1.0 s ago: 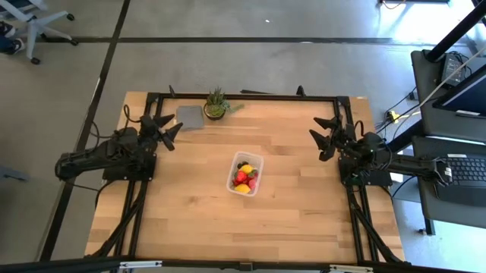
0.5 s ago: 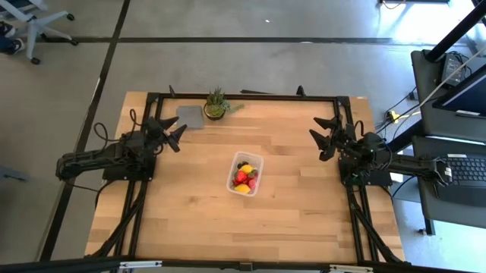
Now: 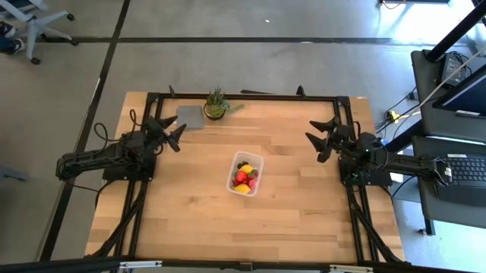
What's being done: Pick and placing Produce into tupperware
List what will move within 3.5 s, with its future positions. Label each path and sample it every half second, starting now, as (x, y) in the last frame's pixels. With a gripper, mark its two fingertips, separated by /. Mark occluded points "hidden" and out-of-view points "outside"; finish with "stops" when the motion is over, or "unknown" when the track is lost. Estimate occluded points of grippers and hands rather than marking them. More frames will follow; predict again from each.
robot's right gripper: (306, 133)/(310, 122) (300, 141)/(305, 131) stops

